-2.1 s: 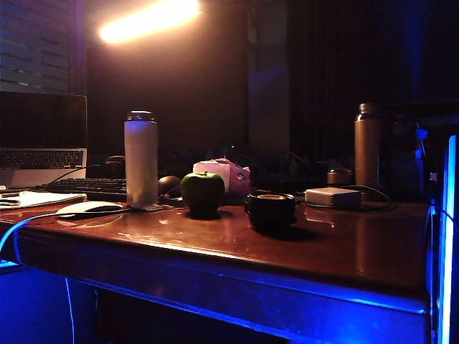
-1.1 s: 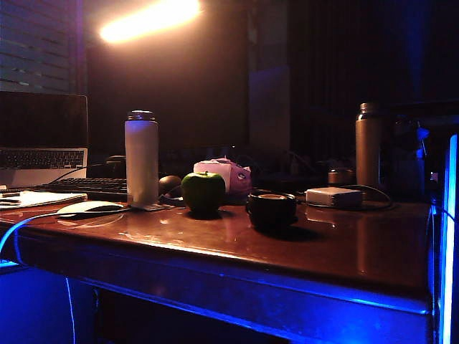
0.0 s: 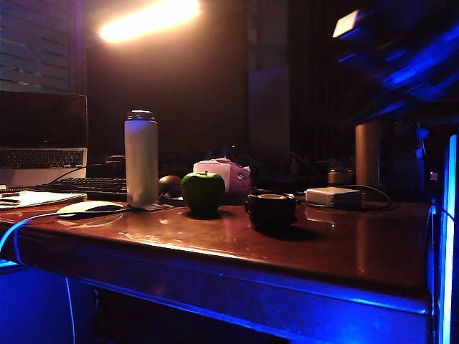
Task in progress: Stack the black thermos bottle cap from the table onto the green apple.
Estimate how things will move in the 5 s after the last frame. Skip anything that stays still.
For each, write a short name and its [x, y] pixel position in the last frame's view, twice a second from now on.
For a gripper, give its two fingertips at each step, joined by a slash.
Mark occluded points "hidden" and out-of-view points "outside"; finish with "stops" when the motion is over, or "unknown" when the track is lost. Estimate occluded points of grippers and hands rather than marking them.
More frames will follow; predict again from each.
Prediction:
black thermos bottle cap: [271, 211] [271, 211] [271, 211] [272, 211] [271, 211] [270, 211] [270, 208] [254, 142] [239, 124] [223, 136] [209, 156]
robot's right gripper: [343, 122]/[344, 122] [270, 158]/[306, 164] [259, 187]/[294, 183] [250, 207]/[285, 200] [236, 210]/[271, 204] [240, 215]/[272, 209] [243, 215]/[272, 211] [228, 152]/[257, 153] [215, 119]/[243, 120] [195, 136]/[222, 136] [185, 160]/[212, 158]

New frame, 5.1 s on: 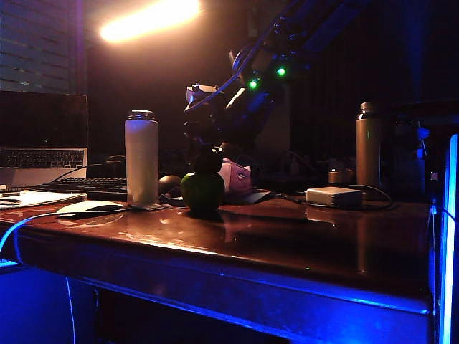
robot's right gripper: [185, 161]/[212, 158] [183, 162]/[210, 159] [181, 162]/[208, 160] [177, 166]/[212, 164] [177, 147]/[210, 146] [208, 72]/[214, 72] outside outside outside outside outside

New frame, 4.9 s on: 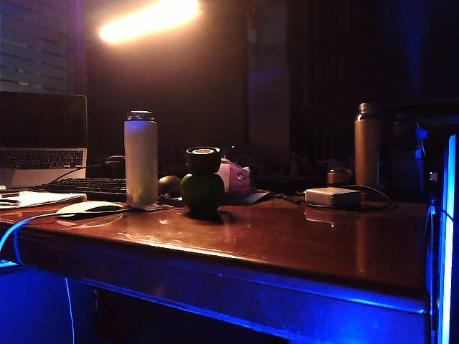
robot's right gripper: outside [262, 52]/[263, 52] outside outside outside outside outside outside outside stops

